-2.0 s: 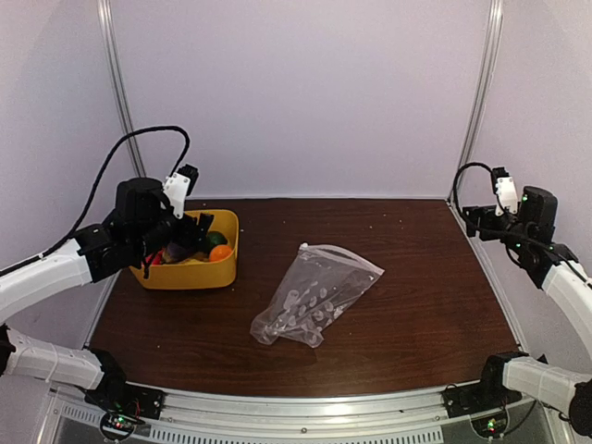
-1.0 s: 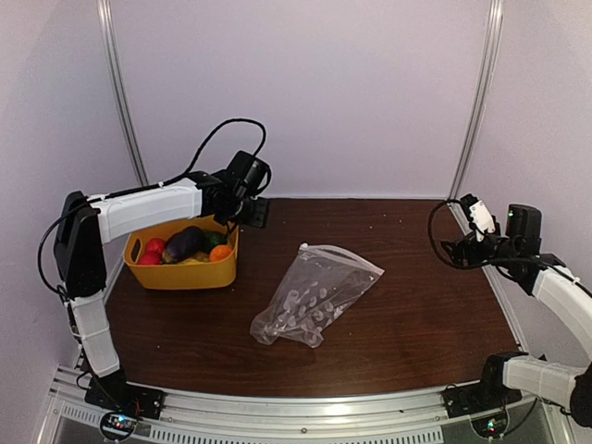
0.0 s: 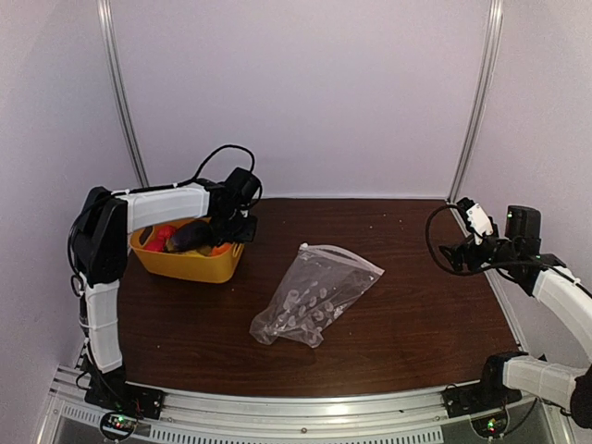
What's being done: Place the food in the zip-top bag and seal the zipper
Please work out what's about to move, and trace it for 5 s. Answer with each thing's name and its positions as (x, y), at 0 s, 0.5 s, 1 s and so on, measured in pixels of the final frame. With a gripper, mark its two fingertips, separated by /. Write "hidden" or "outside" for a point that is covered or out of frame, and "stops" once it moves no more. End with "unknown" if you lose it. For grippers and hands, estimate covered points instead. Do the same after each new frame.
yellow basket of toy produce: (188, 247) (212, 265) (207, 279) (206, 279) (204, 280) (204, 280) (209, 276) (218, 272) stops
clear zip-top bag: (314, 292) (314, 292) (314, 292) (314, 292) (314, 292) (314, 292) (314, 292) (314, 292) (314, 292) (314, 292) (344, 248)
purple eggplant: (191, 237) (211, 256) (209, 275) (207, 275) (206, 275) (206, 275) (214, 272) (227, 269) stops
robot's left gripper: (243, 238)/(244, 238) (250, 280)/(251, 281) (186, 262)/(210, 272) (155, 266)/(172, 265) (150, 266)/(171, 263) (147, 280)/(165, 276) (167, 265)/(168, 265) (181, 253)/(191, 253) (175, 201)/(199, 198) (220, 212)/(239, 211) (270, 211)/(289, 212)
robot's right gripper: (439, 248)/(465, 227) (440, 247)/(466, 226) (440, 247)/(466, 226) (441, 246)/(467, 224) (439, 249)/(465, 228) (438, 253)/(463, 231) (437, 255)/(462, 233) (417, 243)/(435, 231) (366, 238)/(375, 234) (345, 257)/(349, 255) (367, 226)/(367, 226)

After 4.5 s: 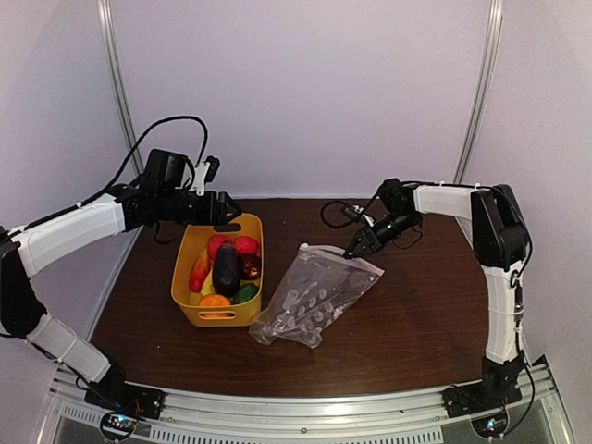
clear zip-top bag: (314, 292) (346, 245) (377, 198) (365, 231) (355, 258) (355, 258) (355, 257) (355, 255) (361, 245) (365, 236) (364, 231)
robot's left gripper: (223, 212)/(241, 212) (274, 211)/(293, 211) (289, 219)/(307, 217) (275, 247)/(294, 244) (257, 228)/(278, 225) (254, 227)/(276, 224) (252, 233)/(274, 231) (256, 237)/(276, 235) (255, 236)/(277, 235) (263, 225)/(283, 223) (320, 236)/(339, 235)
robot's right gripper: (346, 257)/(349, 256) (372, 219)/(372, 219) (382, 222)/(382, 222) (371, 261)/(374, 238) (379, 304)/(380, 287) (365, 313)/(366, 291) (360, 288)/(360, 288) (358, 279)/(362, 260) (354, 285)/(354, 281) (369, 228)/(369, 228) (361, 222)/(362, 222)

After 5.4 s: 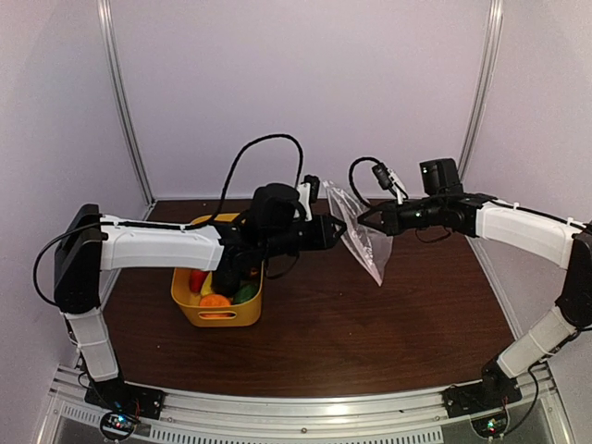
clear zip-top bag: (362, 230) (365, 234) (364, 238) (344, 233) (340, 230) (344, 228) (348, 230) (352, 225) (367, 215) (391, 194) (386, 216)
robot's left gripper: (335, 227)/(345, 226) (335, 227)/(336, 227) (330, 243)/(330, 243) (345, 225)/(345, 225) (346, 220)/(346, 220) (346, 222)/(346, 222) (352, 223)/(353, 223) (352, 224)/(352, 223) (351, 238)/(351, 238) (308, 212)/(336, 213) (219, 238)/(251, 245)
robot's right gripper: (360, 220)/(360, 220) (363, 221)/(363, 221) (372, 227)/(376, 225) (356, 239)/(366, 222) (359, 234)/(370, 219) (367, 222)/(380, 209) (359, 236)/(371, 215) (377, 216)/(379, 213) (404, 188)/(404, 188) (429, 164)/(429, 164) (401, 231)/(401, 231)

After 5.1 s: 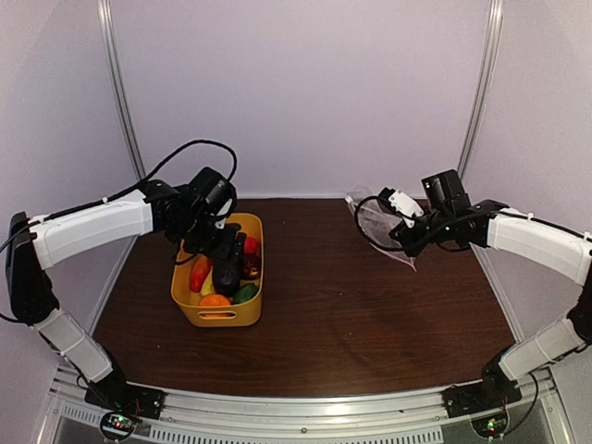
clear zip-top bag: (381, 227) (371, 230) (359, 224) (349, 219) (348, 220) (348, 221) (353, 222) (354, 220) (354, 220) (356, 220) (371, 221)
purple eggplant: (227, 269) (232, 265) (266, 226) (298, 197) (322, 199) (338, 200) (329, 200) (334, 189) (337, 188) (341, 189) (346, 195)
robot's left gripper: (209, 248)/(242, 255) (213, 269)/(238, 271) (215, 242)/(240, 241) (302, 201)/(322, 204) (326, 200)/(341, 197) (325, 208)/(342, 200) (309, 214)/(328, 203) (332, 189)/(348, 181) (332, 197)/(352, 189) (332, 197)/(355, 190) (347, 199)/(372, 199)
robot's right gripper: (391, 236)/(391, 236) (381, 242)/(381, 242) (381, 236)/(381, 236) (369, 217)/(369, 217) (362, 218)/(362, 218) (360, 221)/(361, 221) (367, 213)/(367, 213) (365, 218)/(365, 218) (365, 212)/(365, 212) (365, 214)/(365, 214) (376, 206)/(376, 206)

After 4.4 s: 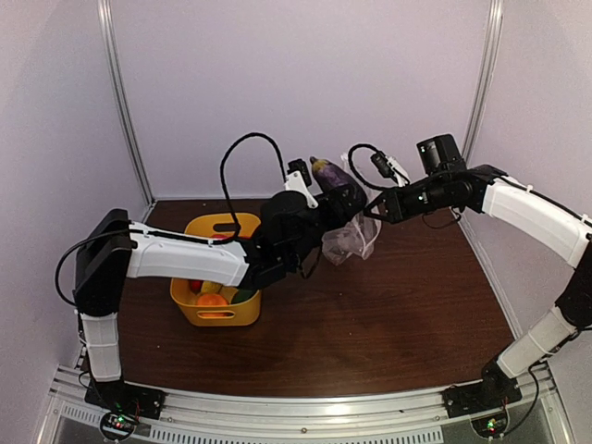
clear zip-top bag: (353, 219) (368, 221) (381, 222) (369, 225) (358, 229) (358, 231) (362, 229) (363, 226) (363, 228) (368, 231) (374, 233)
purple eggplant: (339, 188) (345, 194) (351, 199) (354, 189) (357, 179) (353, 195) (346, 201) (352, 189) (363, 186) (369, 195) (375, 194)
robot's left gripper: (329, 196)/(351, 188) (345, 196)/(369, 195) (336, 205)/(362, 207) (339, 178)/(362, 177) (345, 187)/(367, 183) (359, 199)/(380, 197) (328, 210)/(352, 209) (337, 186)/(357, 182) (353, 191)/(373, 186) (360, 203)/(382, 201) (364, 203)/(387, 207)
robot's right gripper: (364, 214)/(364, 214) (372, 209)/(372, 209) (382, 202)/(382, 202) (375, 208)/(375, 208) (373, 212)/(373, 212) (374, 218)/(374, 218) (385, 211)/(385, 211) (381, 214)/(381, 214) (381, 215)/(381, 215) (382, 209)/(382, 209) (387, 210)/(387, 210)

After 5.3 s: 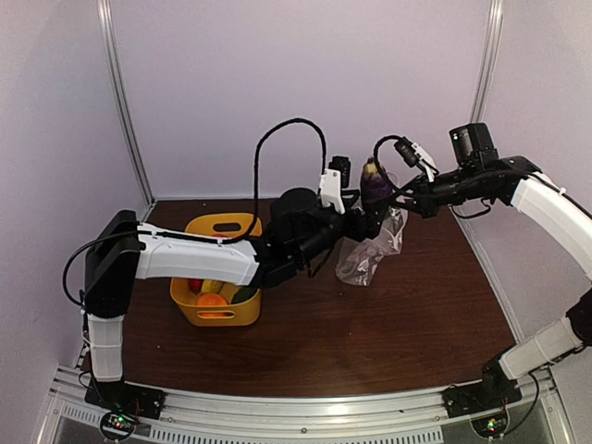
clear zip-top bag: (376, 234) (378, 233) (371, 227) (368, 225) (366, 225) (366, 220) (432, 178) (416, 201) (402, 220) (396, 217) (385, 214)
purple eggplant: (375, 191) (364, 205) (329, 247) (302, 276) (299, 277) (299, 277) (299, 277) (299, 277) (299, 275) (313, 239) (348, 200)
robot's left gripper: (360, 194)/(389, 202) (350, 202)/(369, 202) (350, 201)/(369, 198) (363, 206)/(376, 202) (366, 213)/(366, 213) (362, 211)/(362, 211) (335, 204)/(360, 206) (295, 263)/(317, 282) (303, 261)/(319, 279) (315, 222)/(330, 230) (341, 181)/(354, 187)
robot's right gripper: (389, 202)/(389, 202) (388, 204)/(388, 204) (387, 207)/(387, 207) (385, 212)/(386, 212) (384, 211)/(384, 211) (419, 181)/(420, 181) (447, 173)/(447, 173) (414, 212)/(414, 212) (406, 217)/(406, 217) (400, 215)/(401, 215) (386, 209)/(386, 209)

